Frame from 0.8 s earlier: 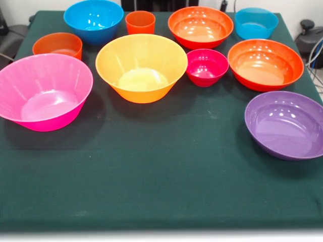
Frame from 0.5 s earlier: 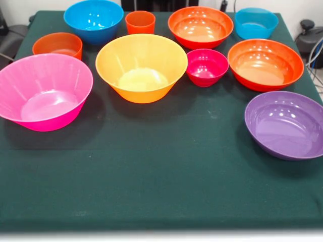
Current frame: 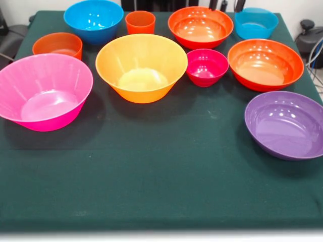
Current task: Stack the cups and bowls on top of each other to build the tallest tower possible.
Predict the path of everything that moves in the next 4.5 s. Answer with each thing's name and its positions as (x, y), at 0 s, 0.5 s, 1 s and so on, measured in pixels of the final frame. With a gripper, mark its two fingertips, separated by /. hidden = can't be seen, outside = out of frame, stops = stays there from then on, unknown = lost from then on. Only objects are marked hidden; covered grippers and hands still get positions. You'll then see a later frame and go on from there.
red gripper with black fingers: (212, 10)/(238, 12) (207, 33)/(232, 34) (205, 40)/(229, 41) (205, 40)/(229, 41) (189, 35)/(213, 37) (181, 28)/(206, 31) (178, 25)/(202, 28) (169, 25)/(192, 28) (158, 26)/(181, 29) (160, 28)/(182, 31)

